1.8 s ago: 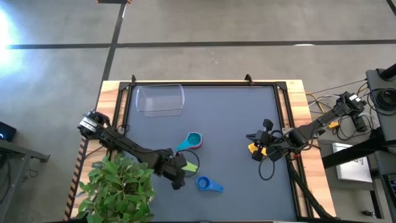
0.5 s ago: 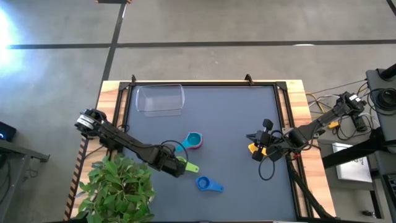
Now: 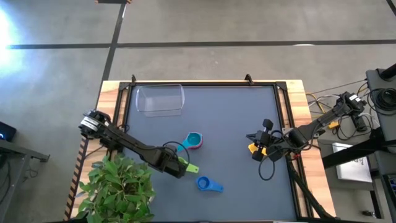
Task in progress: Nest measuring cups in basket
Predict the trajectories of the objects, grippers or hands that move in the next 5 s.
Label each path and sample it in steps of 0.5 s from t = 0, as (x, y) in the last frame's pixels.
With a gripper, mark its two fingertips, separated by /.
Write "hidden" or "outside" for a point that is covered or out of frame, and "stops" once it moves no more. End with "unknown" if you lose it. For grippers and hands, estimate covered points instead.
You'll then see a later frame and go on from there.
green measuring cup: (185, 165) (178, 175) (176, 176) (183, 160) (184, 147) (186, 143) (187, 143) (188, 143) (189, 142) stops
robot's left gripper: (171, 165)/(176, 167) (173, 164)/(173, 164) (175, 161)/(175, 161) (185, 146)/(185, 146) (188, 136)/(188, 136) (191, 133)/(191, 133) (195, 133)/(195, 133) (194, 133)/(194, 133) (193, 135)/(193, 135) (195, 131)/(194, 134) (203, 130)/(204, 136)

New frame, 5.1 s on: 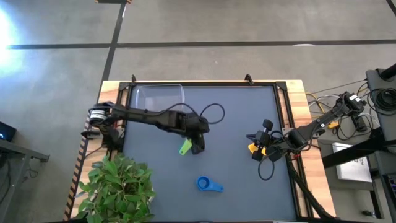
robot's left gripper: (202, 133)/(203, 139) (198, 156)/(200, 159) (200, 175)/(203, 177) (199, 183)/(201, 185) (197, 181)/(200, 184) (189, 181)/(192, 184) (194, 183)/(197, 185) (196, 179)/(199, 181) (199, 170)/(202, 172) (198, 175)/(201, 179) (196, 172)/(203, 179)

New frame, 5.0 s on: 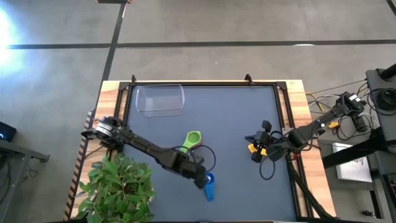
blue measuring cup: (209, 185) (209, 185) (209, 183) (213, 183) (213, 183) (213, 183) (211, 182) (208, 180) (204, 178) (199, 165) (196, 152)
robot's left gripper: (196, 172)/(203, 179) (196, 177)/(204, 183) (197, 175)/(205, 181) (198, 173)/(205, 178) (204, 174)/(211, 179) (205, 173)/(212, 178) (205, 171)/(212, 176) (208, 172)/(209, 172) (208, 170)/(208, 170) (203, 151)/(203, 151) (197, 140)/(197, 140)

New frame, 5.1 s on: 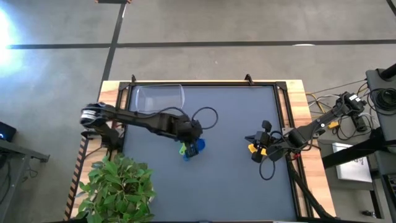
blue measuring cup: (196, 148) (186, 142) (189, 140) stops
robot's left gripper: (196, 139)/(196, 139) (186, 133)/(186, 133) (189, 129)/(189, 129) (190, 130)/(190, 130) (191, 130)/(191, 131) (183, 130)/(184, 133) (184, 130)/(186, 134) (189, 135)/(191, 139) (194, 135)/(195, 140) stops
robot's right gripper: (245, 138)/(245, 138) (245, 137)/(245, 137) (245, 137)/(245, 137) (245, 137)/(245, 137) (245, 138)/(245, 138) (246, 137)/(246, 137) (246, 137)/(246, 137) (251, 134)/(251, 134) (262, 141)/(262, 139) (265, 142)/(267, 137) (264, 141)/(264, 140)

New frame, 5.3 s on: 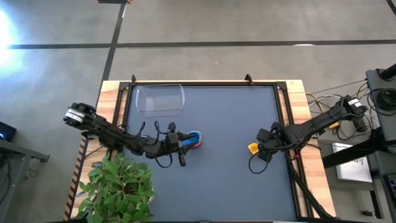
yellow measuring cup: (260, 151) (260, 151) (259, 151) (244, 154) (235, 154) (234, 154) (234, 154) (234, 154) (234, 153) (234, 153) (230, 150)
robot's left gripper: (196, 136)/(198, 141) (196, 137)/(198, 141) (196, 137)/(198, 141) (197, 137)/(198, 141) (197, 140)/(199, 145) (212, 150)/(213, 155) (224, 152)/(226, 159) (226, 150)/(228, 161) (226, 148)/(228, 159) (227, 150)/(229, 159) (227, 152)/(228, 157)
robot's right gripper: (263, 143)/(264, 141) (262, 147)/(267, 139) (263, 146)/(269, 139) (256, 160)/(261, 152) (238, 164)/(239, 156) (239, 150)/(241, 141) (242, 143)/(246, 135) stops

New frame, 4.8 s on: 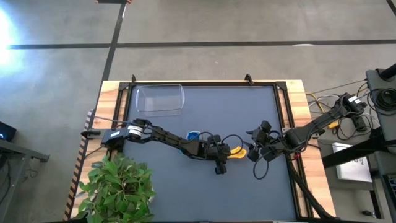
yellow measuring cup: (234, 153) (223, 147) (213, 140) (195, 136) (189, 138) (189, 139) (190, 140) (190, 140) (190, 139) (190, 137) (190, 134)
robot's left gripper: (227, 152)/(228, 157) (226, 150)/(227, 155) (214, 144)/(215, 149) (185, 141)/(188, 144) (182, 141)/(187, 146) (182, 141)/(188, 148) (180, 139)/(189, 149) (180, 137)/(190, 147) (183, 139)/(192, 148) (184, 144)/(187, 148) (179, 133)/(181, 138)

